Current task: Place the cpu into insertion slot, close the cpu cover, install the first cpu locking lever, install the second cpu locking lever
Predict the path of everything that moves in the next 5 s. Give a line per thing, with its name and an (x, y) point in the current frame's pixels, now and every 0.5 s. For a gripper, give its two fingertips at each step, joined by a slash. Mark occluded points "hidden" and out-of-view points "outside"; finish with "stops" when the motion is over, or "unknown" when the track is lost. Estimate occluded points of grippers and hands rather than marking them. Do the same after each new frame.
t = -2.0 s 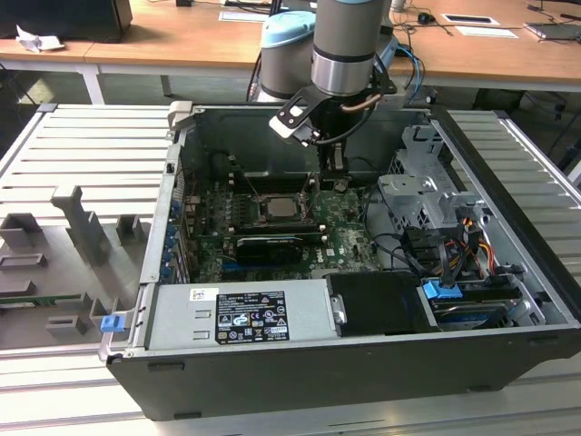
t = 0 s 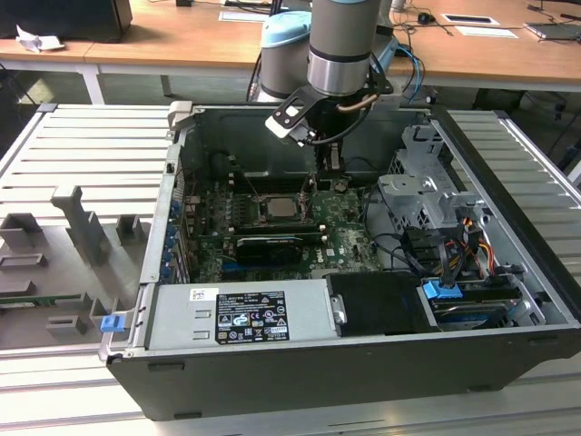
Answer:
metal CPU socket cover: (307, 195) (307, 195) (306, 195) (306, 194) (305, 194) (304, 193) (298, 197) (284, 204) stops

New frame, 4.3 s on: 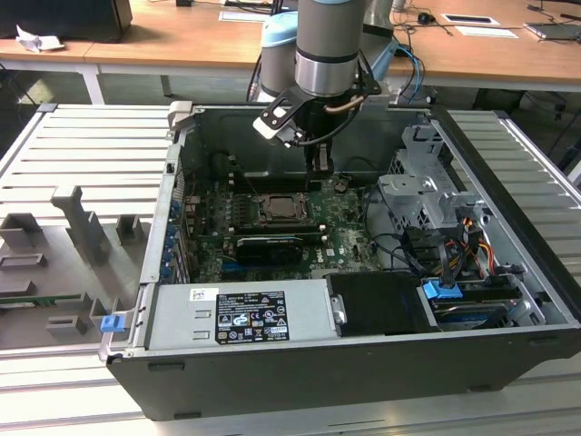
gripper: (313, 192)/(313, 192) (311, 192)/(311, 192) (311, 192)/(310, 192) (310, 192)/(310, 192) (309, 192)/(309, 192) (308, 193)/(308, 192) (306, 193)/(306, 192) (303, 193)/(303, 193) (299, 193)/(299, 193) (291, 193)/(291, 193) (287, 193)/(287, 193)

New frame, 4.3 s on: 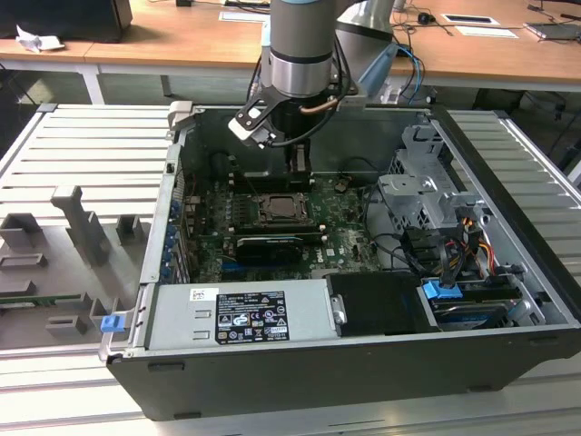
gripper: (294, 193)/(294, 193) (288, 193)/(288, 193) (285, 194)/(285, 193) (284, 191)/(284, 191) (285, 186)/(285, 186) stops

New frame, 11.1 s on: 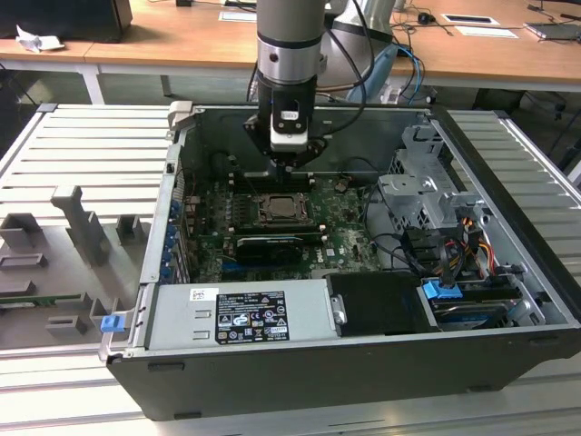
gripper: (283, 183)/(283, 183) (282, 183)/(282, 183) (282, 183)/(281, 183) (281, 183)/(281, 183) (280, 184)/(280, 184) (280, 184)/(279, 184) (262, 185)/(262, 185) (251, 185)/(250, 185) (243, 185)/(242, 185) (237, 185)/(237, 185) (233, 182)/(233, 182)

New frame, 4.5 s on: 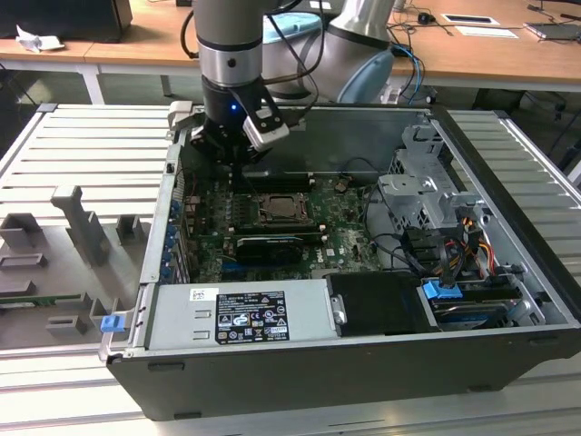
metal CPU locking lever: (251, 186) (251, 186) (251, 186) (252, 186) (254, 185) (256, 183) (258, 183) (263, 184) (268, 185) (274, 186) (277, 187)
gripper: (237, 185)/(237, 185) (233, 182)/(233, 182) (233, 178)/(232, 178) (237, 178)/(236, 178) (241, 178)/(241, 178) (245, 178)/(245, 178) (249, 178)/(248, 178) (254, 178)/(254, 178) (267, 178)/(267, 178) (275, 177)/(274, 177) (276, 180)/(276, 180)

